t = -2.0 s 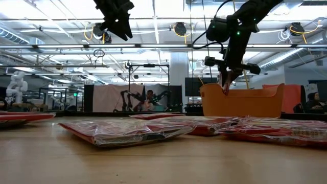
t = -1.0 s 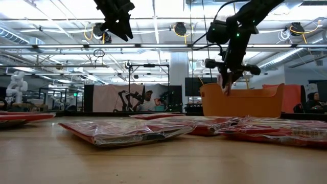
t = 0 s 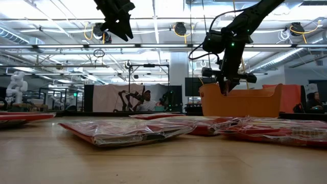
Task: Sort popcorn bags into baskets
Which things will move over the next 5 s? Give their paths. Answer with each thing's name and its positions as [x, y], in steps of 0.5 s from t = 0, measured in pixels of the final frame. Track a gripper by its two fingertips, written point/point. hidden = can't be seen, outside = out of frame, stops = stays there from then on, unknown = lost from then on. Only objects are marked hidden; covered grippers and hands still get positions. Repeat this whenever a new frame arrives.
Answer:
robot's left gripper: [128, 41]/[132, 38] [128, 41]/[132, 38] [128, 41]/[133, 38] [128, 41]/[133, 38] [128, 41]/[133, 38] [128, 41]/[133, 38] [128, 41]/[132, 38] [128, 41]/[132, 39] [128, 41]/[132, 39] [127, 41]/[132, 39] [96, 59]/[101, 56]
robot's right gripper: [221, 96]/[224, 96] [220, 95]/[225, 96] [210, 90]/[220, 93] [210, 77]/[218, 81] [215, 64]/[219, 66] [227, 90]/[227, 90] [224, 100]/[224, 100] [216, 98]/[216, 98] [211, 83]/[211, 83] [210, 48]/[210, 48] [207, 34]/[207, 34]

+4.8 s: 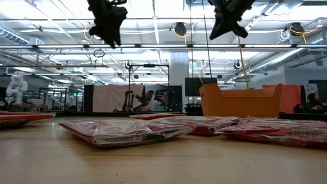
red popcorn bag in clear wrap: [19, 117] [19, 117] [19, 117] [19, 117] [19, 117] [19, 117] [23, 112] [70, 93] [113, 45] [138, 3] [139, 1]
robot's left gripper: [115, 49]/[119, 46] [66, 78]/[71, 78] [44, 103]/[51, 105] [46, 105]/[54, 107] [49, 110]/[55, 114] [41, 117]/[47, 122] [48, 115]/[48, 115] [90, 74]/[90, 74] [128, 8]/[128, 8] outside outside
robot's right gripper: [210, 39]/[210, 39] [207, 33]/[207, 33] [206, 33]/[206, 33] [206, 33]/[206, 33] [204, 38]/[204, 38] [202, 36]/[202, 36] [202, 36]/[202, 36] [202, 36]/[202, 36] [188, 16]/[189, 19] outside outside/[165, 6]

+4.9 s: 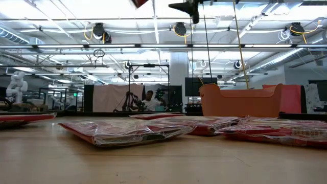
red popcorn bag in clear wrap: [139, 1] [138, 2] [137, 1] [144, 1] [160, 1] [175, 1] [174, 1] [173, 2] [172, 1] [168, 0] hidden
robot's right gripper: outside/[169, 5] outside outside outside outside outside outside outside outside outside outside

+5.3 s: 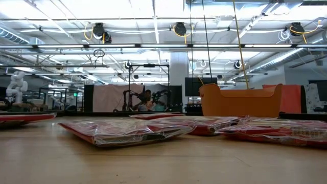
red popcorn bag in clear wrap: hidden hidden hidden hidden hidden hidden [230, 58] [237, 78] [235, 92] [225, 98] [219, 102]
orange basket: [241, 102] [241, 102] [241, 102] [241, 102] [241, 102] [241, 102] [241, 102] [241, 102] [239, 102] [235, 102] [233, 102]
robot's left gripper: outside outside outside outside outside [138, 5]/outside [133, 13]/[141, 4] [131, 15]/[138, 8] stops
robot's right gripper: outside outside outside outside outside outside [231, 47]/[229, 46] [242, 74]/[240, 74] [238, 88]/[235, 87] [226, 89]/[223, 88] [223, 88]/[219, 85]

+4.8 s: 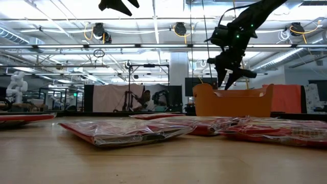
red popcorn bag in clear wrap: [219, 102] [219, 103] [219, 103] [219, 103] [219, 103] [219, 102] [219, 99] [219, 97] [219, 95] stops
robot's left gripper: [132, 15]/[139, 8] [131, 17]/[138, 9] [128, 21]/[136, 14] [127, 23]/[135, 17] [128, 22]/[135, 16] [128, 22]/[135, 16] [128, 22]/[135, 16] [128, 22]/[135, 16] [128, 22]/[135, 16] [151, 49]/[159, 46] [173, 78]/[181, 73]
robot's right gripper: [225, 90]/[219, 87] [218, 69]/[220, 68] [208, 61]/[215, 67] [213, 84]/[226, 91] [216, 97]/[228, 102] [219, 99]/[226, 102] [222, 94]/[226, 96] [217, 92]/[219, 93] [215, 90]/[216, 91] [217, 92]/[218, 93] [215, 93]/[217, 93]

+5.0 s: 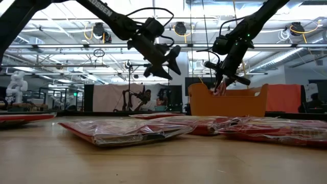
red popcorn bag in clear wrap: [219, 94] [217, 97] [214, 102] hidden hidden hidden hidden hidden hidden hidden hidden
red popcorn bag in clear wrap: [245, 122] [245, 122] [245, 122] [245, 122] [245, 122] [245, 122] [245, 122] [245, 122] [245, 122] [245, 122] [236, 116]
robot's left gripper: [173, 78]/[181, 73] [178, 78]/[186, 72] [175, 71]/[183, 65] [163, 76]/[172, 72] [155, 80]/[165, 74] [129, 77]/[140, 73] [129, 76]/[140, 71] [123, 63]/[132, 56] [115, 54]/[125, 45] [123, 52]/[134, 42] [132, 52]/[144, 42]
robot's right gripper: [215, 93]/[217, 93] [213, 94]/[214, 95] [203, 89]/[209, 93] [209, 82]/[215, 86] [220, 81]/[226, 84] [215, 48]/[219, 54] [224, 43]/[228, 50] [254, 83]/[264, 88] [263, 109]/[275, 114] [264, 121]/[279, 130] [263, 121]/[263, 121]

